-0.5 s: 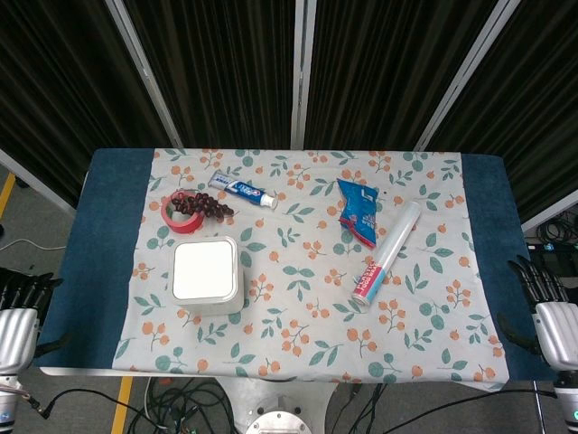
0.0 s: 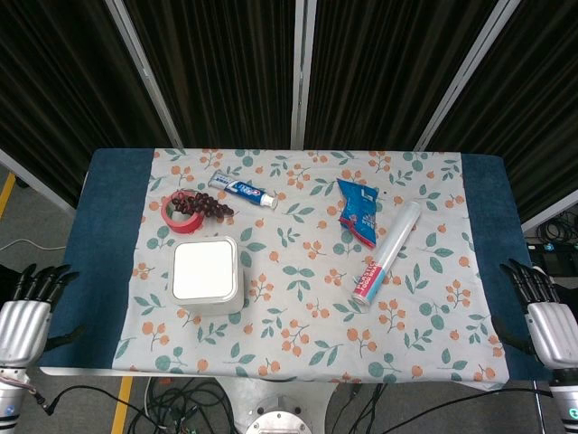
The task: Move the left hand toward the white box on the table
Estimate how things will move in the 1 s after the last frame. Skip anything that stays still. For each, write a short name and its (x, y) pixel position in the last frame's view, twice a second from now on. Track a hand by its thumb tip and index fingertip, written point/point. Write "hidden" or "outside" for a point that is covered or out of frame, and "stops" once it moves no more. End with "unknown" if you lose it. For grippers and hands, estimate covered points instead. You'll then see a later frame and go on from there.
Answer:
left robot hand: (84, 326)/(79, 273) (158, 321)/(178, 273) (176, 321)/(201, 275)

